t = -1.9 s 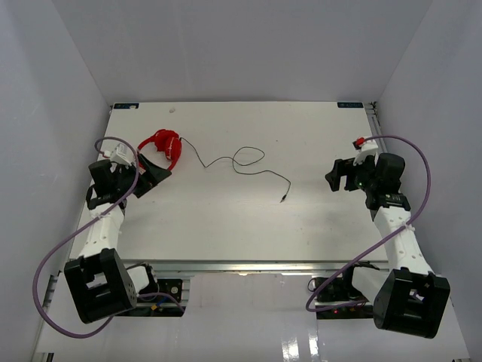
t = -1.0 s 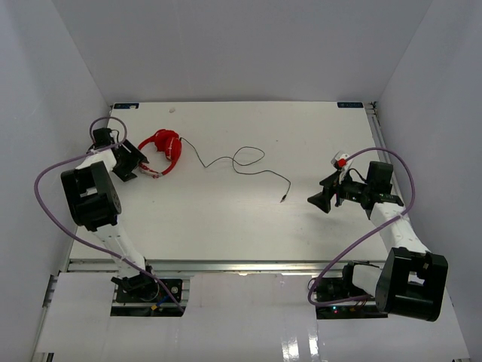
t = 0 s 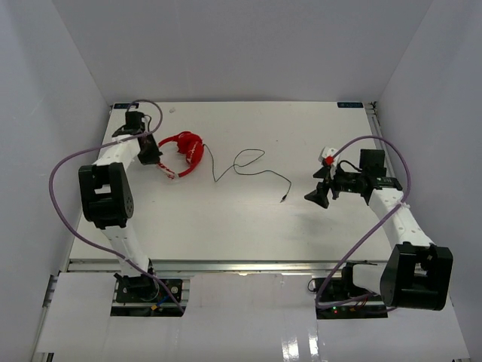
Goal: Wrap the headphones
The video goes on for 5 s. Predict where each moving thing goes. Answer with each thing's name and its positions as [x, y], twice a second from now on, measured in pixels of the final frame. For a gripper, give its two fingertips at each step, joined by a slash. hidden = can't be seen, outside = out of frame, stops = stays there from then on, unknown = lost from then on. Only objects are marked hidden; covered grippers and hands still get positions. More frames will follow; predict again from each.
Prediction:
red headphones: [182, 153] [223, 124] [228, 118] [230, 96] [218, 64] [224, 66] [240, 156] [253, 164] [265, 171] [270, 161] [276, 127]
black headphone cable: [246, 166] [263, 163] [270, 160] [276, 148] [267, 131] [258, 137] [289, 167] [288, 159] [287, 151] [296, 142] [291, 137]
robot's left gripper: [160, 162]/[160, 162] [196, 130]/[196, 130] [201, 125]/[201, 125] [203, 104]/[203, 104] [194, 79]/[194, 79] [201, 83]/[201, 83] [213, 150]/[213, 150] [239, 153]/[239, 153] [247, 159]/[247, 159] [251, 149]/[251, 149] [250, 117]/[250, 117]
robot's right gripper: [304, 196]/[312, 176] [277, 158]/[286, 136] [253, 153]/[259, 135] [238, 143]/[243, 128] [247, 170]/[247, 169] [245, 160]/[246, 159] [289, 123]/[289, 123] [272, 115]/[272, 114] [287, 107]/[287, 106] [288, 117]/[288, 117] [276, 138]/[277, 137]

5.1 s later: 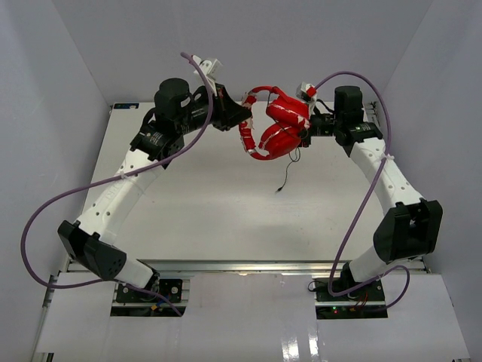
red headphones: [276, 122] [282, 99] [284, 84] [279, 73] [240, 73] [240, 100] [252, 146] [273, 173] [284, 192] [255, 159] [249, 120]
black headphone cable: [290, 137] [281, 133] [277, 130] [273, 124] [269, 125] [278, 139] [285, 154] [294, 155] [298, 164] [288, 143] [275, 148]
robot's left gripper: [251, 112]/[251, 112] [254, 93]/[254, 93] [257, 85]/[257, 85] [249, 77]/[249, 77] [211, 78]/[211, 78] [208, 98]/[208, 98] [227, 145]/[227, 145] [248, 173]/[248, 173] [267, 181]/[267, 181] [236, 161]/[236, 161] [230, 124]/[230, 124]
robot's right gripper: [275, 138]/[275, 137] [264, 153]/[264, 147] [259, 159]/[255, 152] [251, 174]/[251, 174] [265, 173]/[265, 172] [288, 173]/[288, 173] [288, 150]/[288, 149] [302, 116]/[302, 116] [297, 124]/[298, 123] [314, 124]/[314, 123] [293, 159]/[293, 159]

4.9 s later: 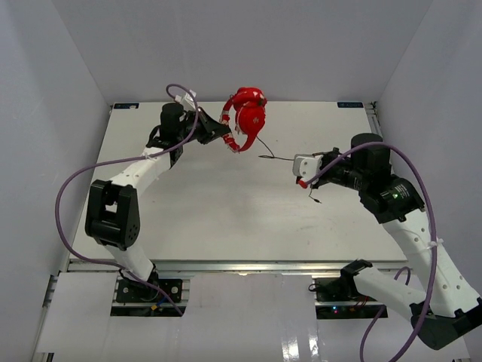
red headphones: [245, 118] [274, 134] [277, 181] [276, 185] [274, 189] [270, 188] [265, 187] [267, 166] [272, 138] [274, 124] [275, 120]
black headphone cable: [276, 148] [274, 146] [281, 168] [280, 169] [279, 170] [281, 174] [283, 178] [277, 169] [273, 151] [274, 129] [272, 132]
robot's left gripper: [229, 130]/[229, 130] [250, 141]/[250, 141] [256, 179]/[256, 179] [264, 181]/[264, 181] [261, 173]/[261, 173] [251, 170]/[251, 170] [246, 168]/[246, 168] [247, 157]/[247, 157] [244, 120]/[244, 120] [246, 113]/[246, 113] [245, 112]/[245, 112]
robot's right gripper: [299, 157]/[300, 156] [270, 137]/[270, 137] [279, 119]/[279, 118] [282, 118]/[282, 118] [293, 104]/[293, 103] [304, 123]/[305, 123] [304, 140]/[305, 139] [294, 151]/[294, 150] [279, 162]/[279, 160] [273, 152]/[277, 137] [270, 153]/[280, 136]

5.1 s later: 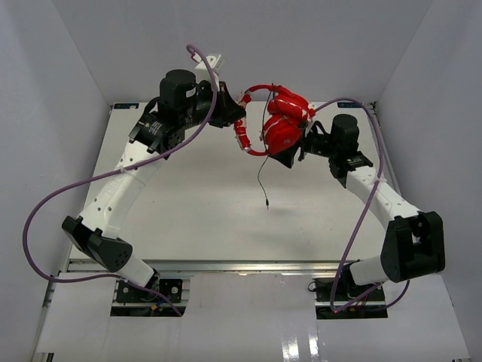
red headphones: [275, 120] [274, 114] [273, 113] [272, 113] [270, 112] [269, 114] [265, 118] [255, 122] [245, 128] [234, 121] [223, 104]
black headphone cable: [272, 134] [270, 121] [270, 121] [272, 119] [266, 118] [267, 121] [266, 126] [261, 137] [258, 144] [251, 138] [242, 127]
robot's left gripper: [245, 112]/[245, 112] [245, 107]/[245, 107] [244, 106]/[244, 106] [242, 106]/[242, 106] [240, 105]/[240, 105] [238, 108]/[238, 108] [237, 110]/[237, 110] [224, 117]/[224, 117] [223, 127]/[223, 127] [218, 137]/[218, 137] [205, 116]/[205, 116]
robot's right gripper: [268, 154]/[278, 137] [243, 173]/[243, 155] [248, 175]/[249, 158] [255, 180]/[263, 161] [243, 164]/[249, 154] [250, 169]/[259, 151] [246, 167]/[246, 166] [260, 192]/[260, 191] [276, 190]/[276, 190] [268, 200]/[268, 200] [274, 183]/[274, 183]

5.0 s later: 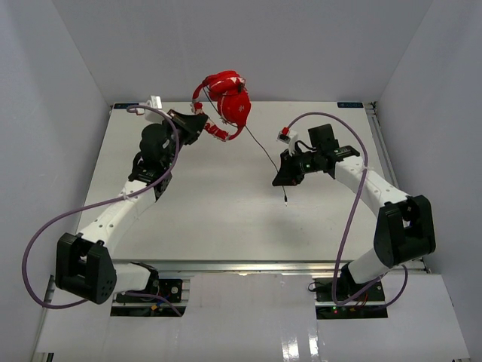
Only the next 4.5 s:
red headphones: [223, 104] [224, 96] [258, 157] [266, 189] [267, 197] [261, 196] [255, 195] stops
black headphone cable: [242, 127] [242, 116] [264, 158] [269, 187] [267, 193] [264, 191] [261, 191] stops
robot's left gripper: [204, 115]/[204, 115] [207, 114]/[207, 114] [237, 160]/[237, 160] [253, 186]/[253, 186] [252, 189]/[252, 189] [239, 184]/[239, 184] [234, 184]/[234, 184] [230, 178]/[242, 183] [222, 162]/[240, 169] [201, 171]/[220, 179]
robot's right gripper: [273, 183]/[273, 183] [271, 170]/[271, 170] [286, 155]/[286, 154] [278, 171]/[278, 171] [278, 168]/[278, 168] [272, 174]/[272, 174] [268, 179]/[271, 173] [272, 178]/[282, 163] [282, 174]/[297, 158] [303, 159]/[325, 145]

